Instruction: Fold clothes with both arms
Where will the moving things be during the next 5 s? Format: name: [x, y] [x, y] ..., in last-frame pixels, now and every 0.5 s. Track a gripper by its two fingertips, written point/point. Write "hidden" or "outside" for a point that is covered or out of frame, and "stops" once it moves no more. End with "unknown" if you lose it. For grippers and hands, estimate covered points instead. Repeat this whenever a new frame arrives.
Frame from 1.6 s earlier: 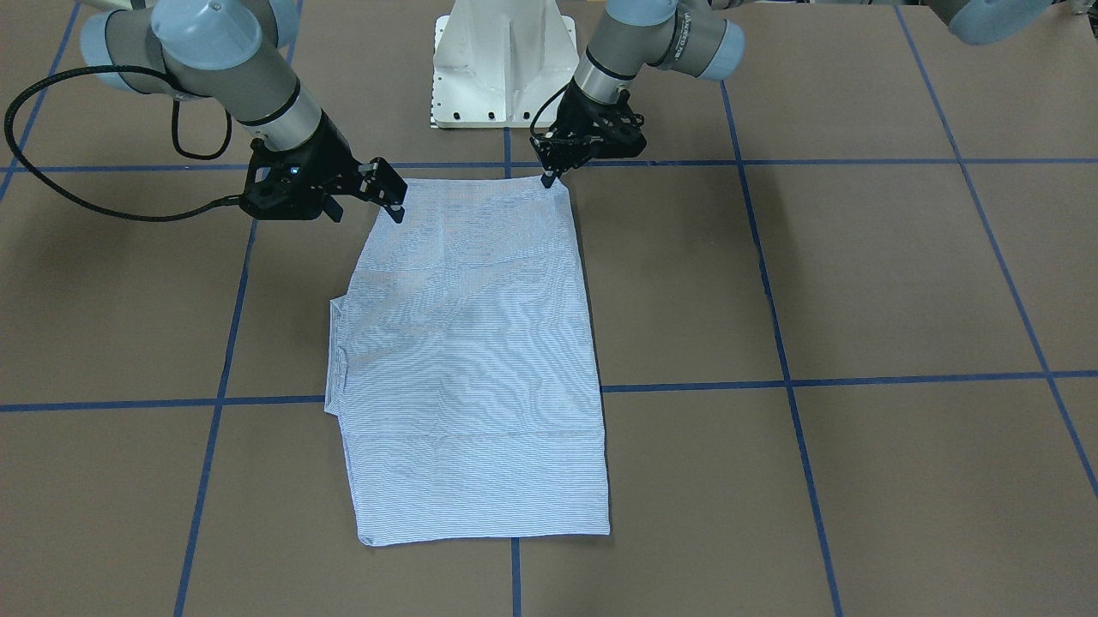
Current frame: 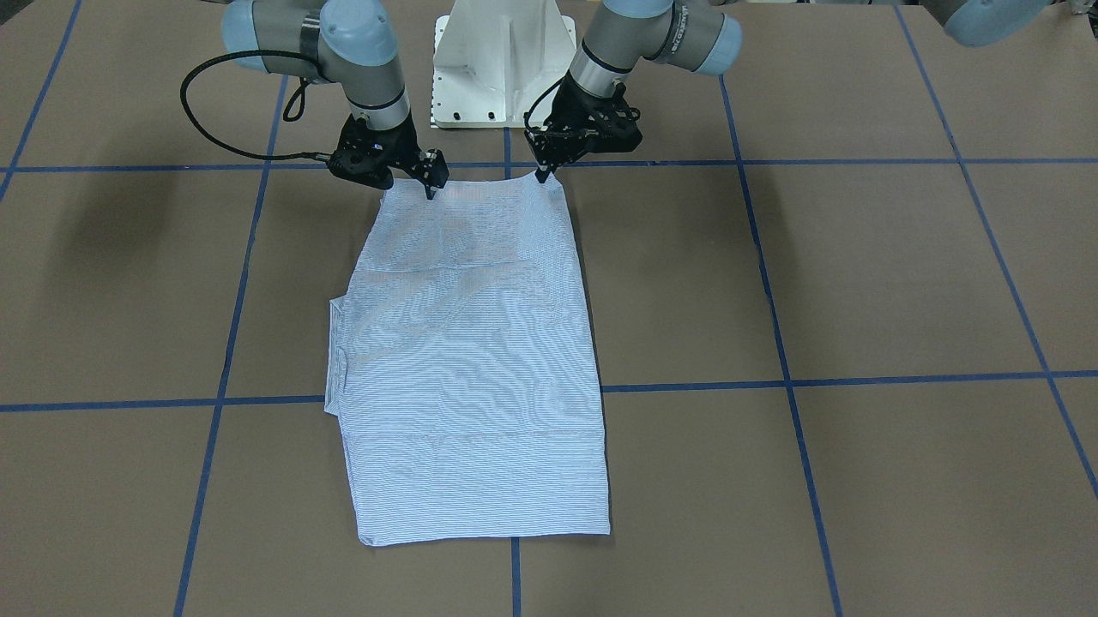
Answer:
light blue striped garment: [470, 365] [470, 365] [470, 365] [470, 365] [470, 365] [470, 363] [470, 362] [472, 347] [475, 319] [469, 299] [471, 279]
robot's left gripper: [542, 182]/[541, 182] [542, 182]/[541, 182] [542, 182]/[541, 182] [542, 182]/[541, 182] [542, 182]/[541, 182] [542, 183]/[542, 183] [542, 181]/[541, 181] [540, 163]/[539, 163] [537, 135]/[536, 135] [536, 117]/[536, 117] [542, 114]/[540, 114]
robot's right gripper: [430, 196]/[380, 182] [433, 199]/[383, 185] [430, 200]/[380, 185] [428, 199]/[379, 185] [420, 200]/[388, 190] [407, 200]/[404, 199] [409, 199]/[407, 199] [410, 190]/[408, 189] [411, 144]/[409, 144] [413, 138]/[412, 137] [405, 142]/[404, 142]

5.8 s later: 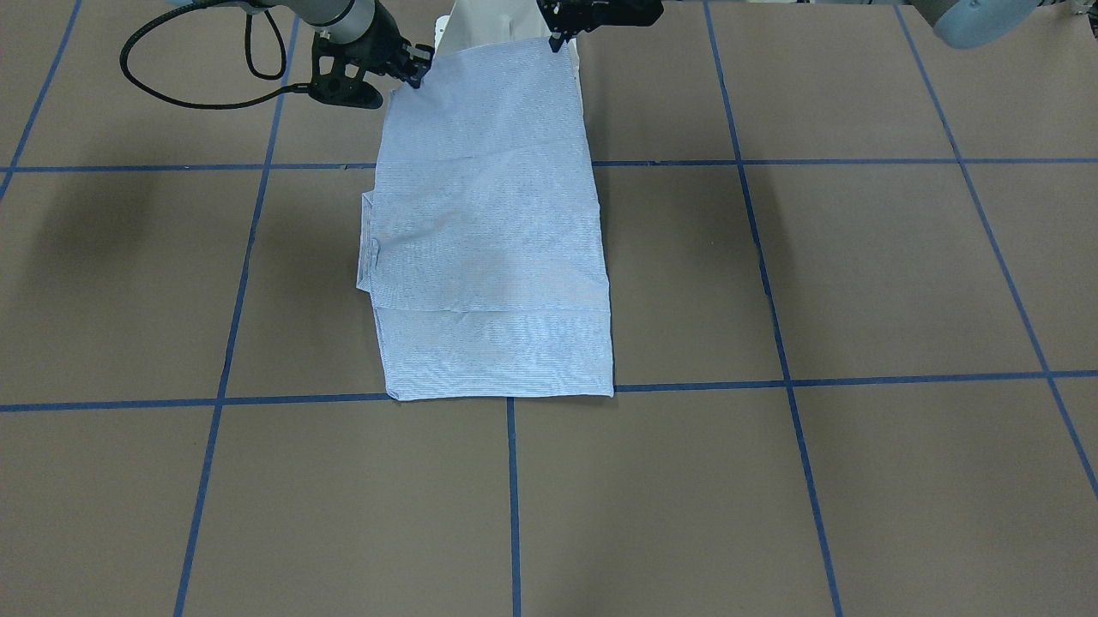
light blue striped garment: [487, 230] [489, 218] [491, 218] [493, 249] [494, 268] [493, 284] [491, 304] stops
robot's left gripper: [556, 35]/[555, 35] [555, 25]/[554, 25] [567, 75]/[566, 75] [561, 156]/[560, 156] [584, 212]/[583, 212] [577, 269]/[576, 269] [583, 303]/[582, 303] [591, 326]/[590, 326] [591, 330]/[590, 330] [605, 334]/[584, 338] [643, 325]/[587, 336]
robot's right gripper: [417, 52]/[415, 52] [412, 54]/[410, 53] [402, 103]/[400, 103] [413, 177]/[411, 177] [430, 238]/[429, 238] [437, 282]/[435, 281] [435, 322]/[434, 322] [427, 336]/[425, 335] [426, 340]/[425, 339] [445, 348]/[413, 335] [460, 312]/[402, 296]

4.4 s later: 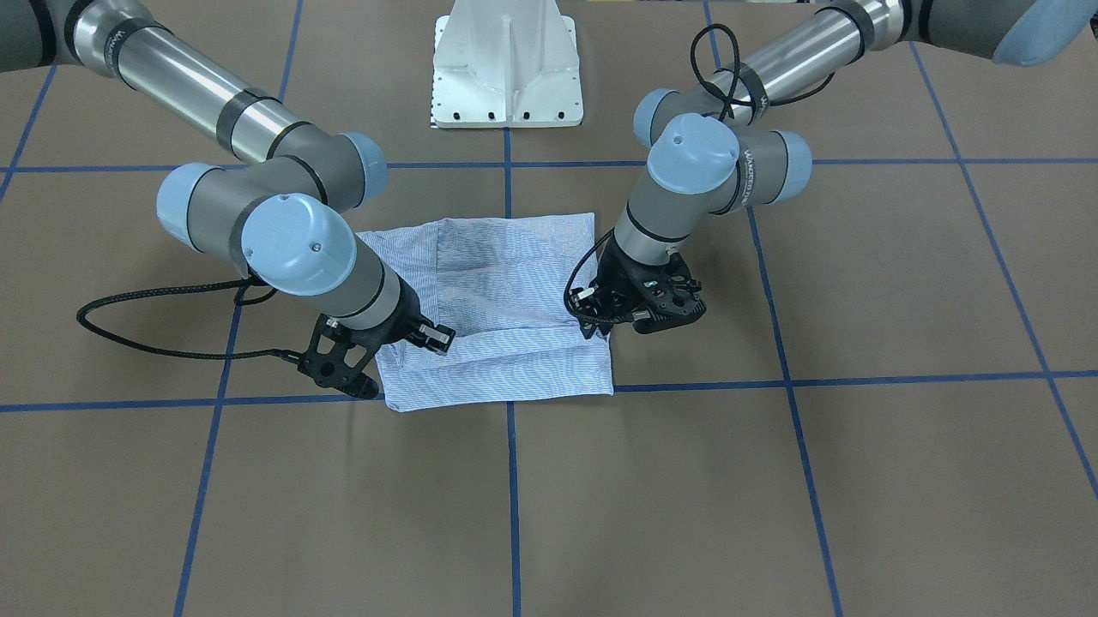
robot's left gripper: [593, 333]/[590, 334] [636, 330]/[584, 341] [658, 308]/[598, 319] [680, 309]/[621, 321] [690, 310]/[632, 323] [693, 311]/[635, 325] [700, 314]/[641, 327] [795, 308]/[728, 307] [991, 331]/[911, 331] outside/[1096, 343] outside
robot's right gripper: [440, 346]/[416, 336] [461, 328]/[403, 310] [466, 266]/[410, 257] [479, 288]/[421, 285] [498, 333]/[438, 331] [510, 392]/[448, 392] [498, 410]/[433, 411] [410, 400]/[336, 406] [233, 407]/[149, 416] [51, 388]/outside outside

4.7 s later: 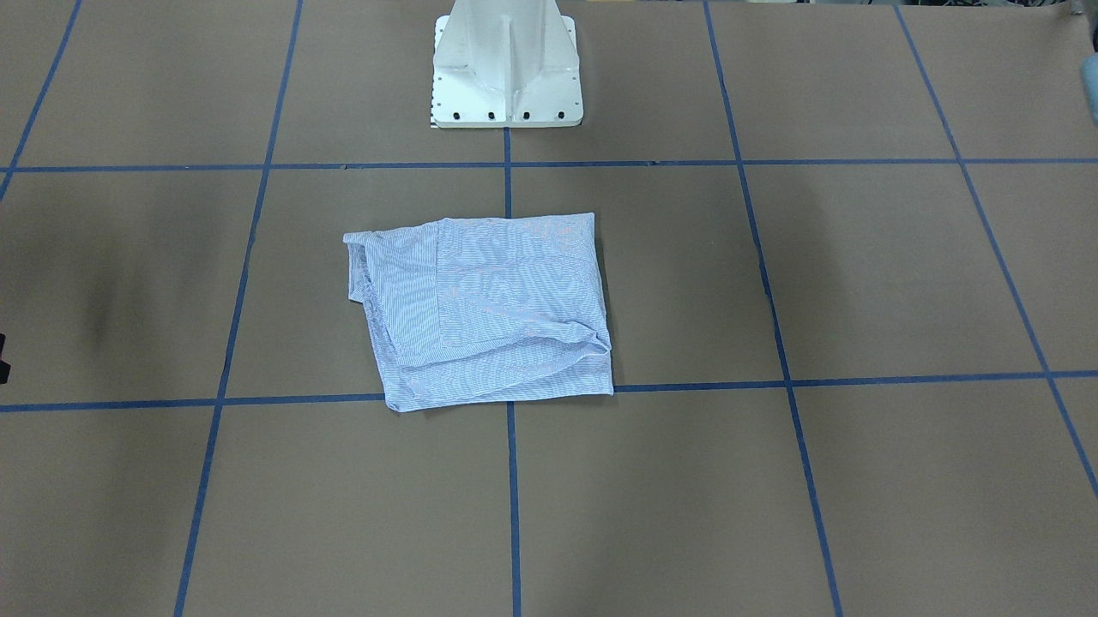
robot's right gripper: [9, 377]/outside outside outside outside outside outside outside outside outside outside outside

